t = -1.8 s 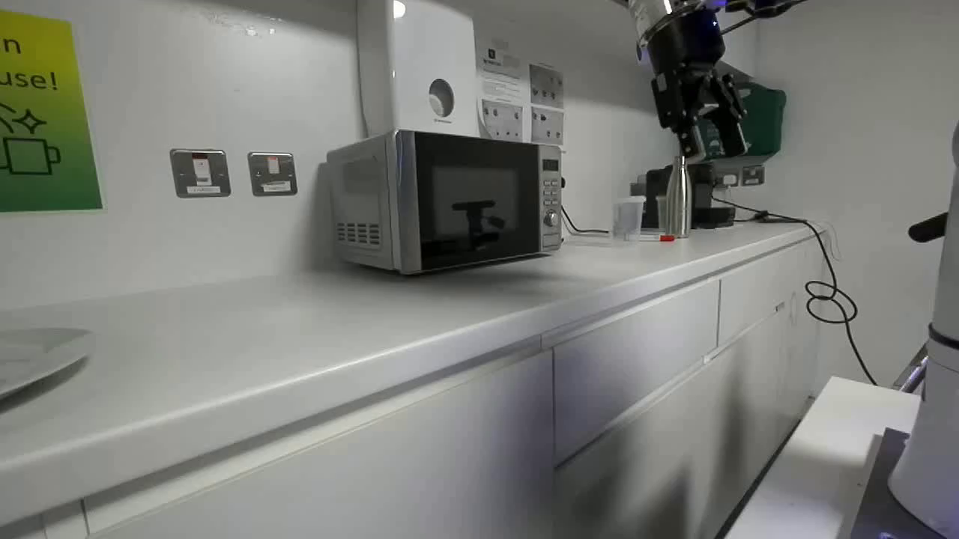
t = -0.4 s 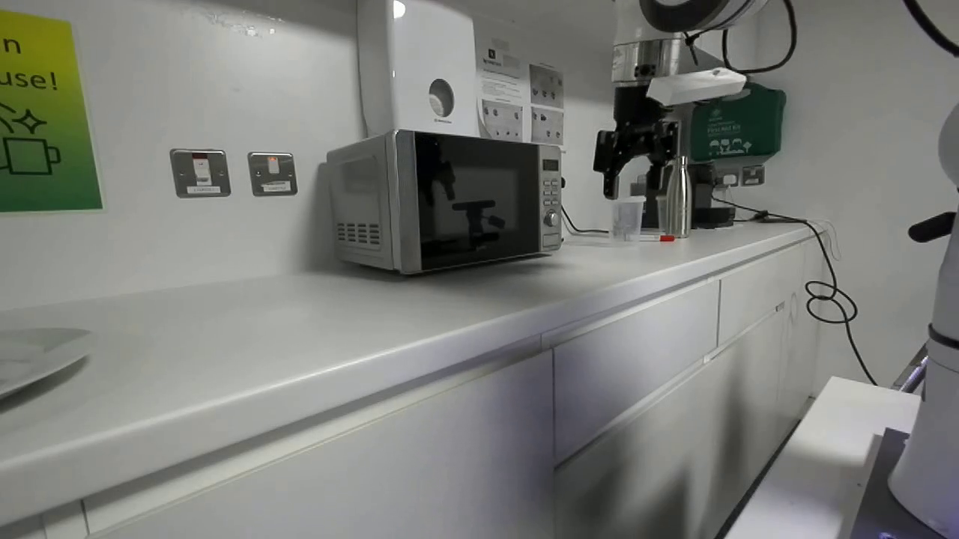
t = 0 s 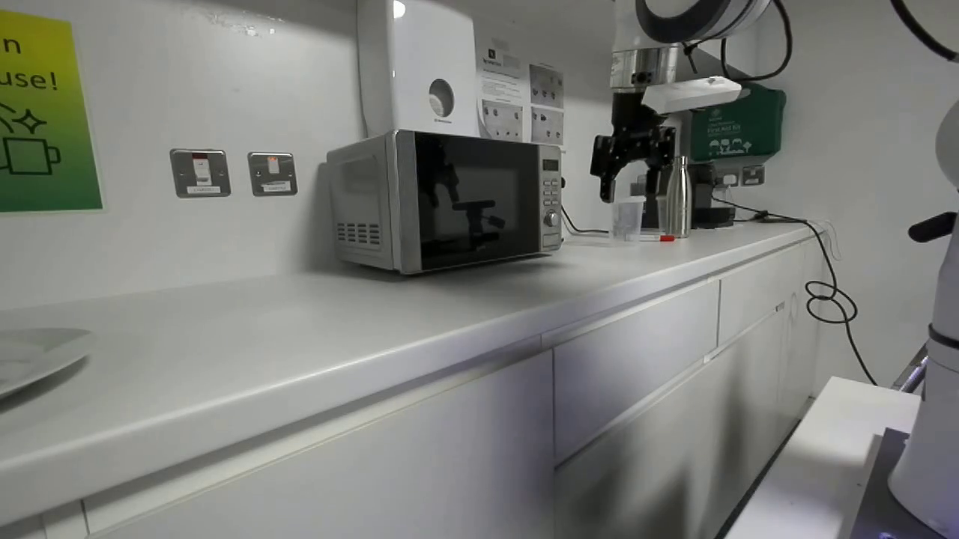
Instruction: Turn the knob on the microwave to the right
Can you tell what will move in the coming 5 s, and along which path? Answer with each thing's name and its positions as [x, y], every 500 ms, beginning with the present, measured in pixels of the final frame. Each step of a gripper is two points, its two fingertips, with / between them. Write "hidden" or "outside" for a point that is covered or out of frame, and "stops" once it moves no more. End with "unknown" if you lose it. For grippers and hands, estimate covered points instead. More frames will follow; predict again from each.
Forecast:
gripper: [649, 192]/[608, 202] [636, 192]/[597, 201] [629, 207]/[592, 219] [623, 219]/[584, 228] [621, 221]/[582, 229] [621, 223]/[583, 231] [603, 228]/[566, 232] [590, 228]/[555, 230] [585, 224]/[552, 224] stops

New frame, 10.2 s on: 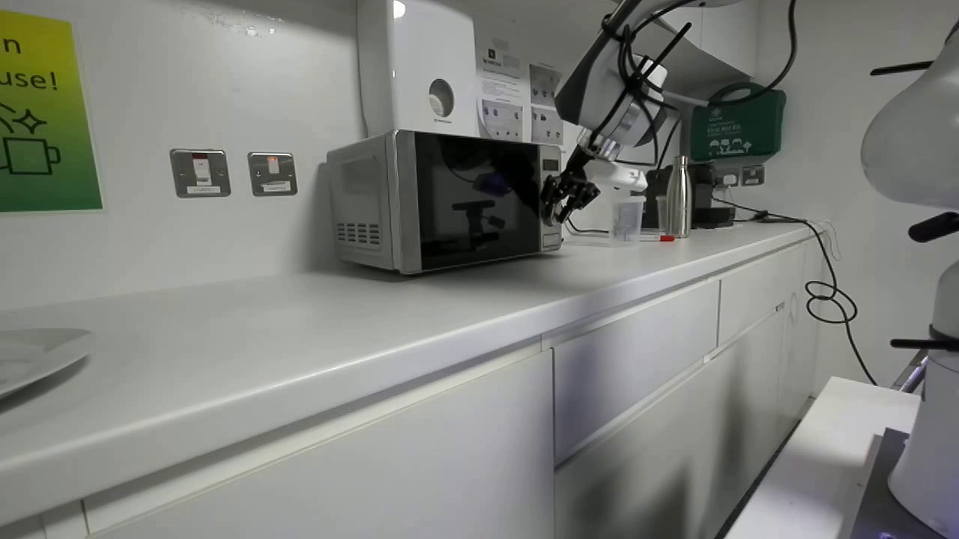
gripper: [560, 220]/[548, 219] [561, 221]/[548, 218] [561, 222]/[548, 218] [562, 222]/[549, 218] [563, 223]/[549, 218] [598, 225]/[585, 221] [615, 228]/[589, 221] [615, 228]/[589, 220] [620, 224]/[586, 214] [632, 207]/[595, 200] [643, 208]/[603, 204]

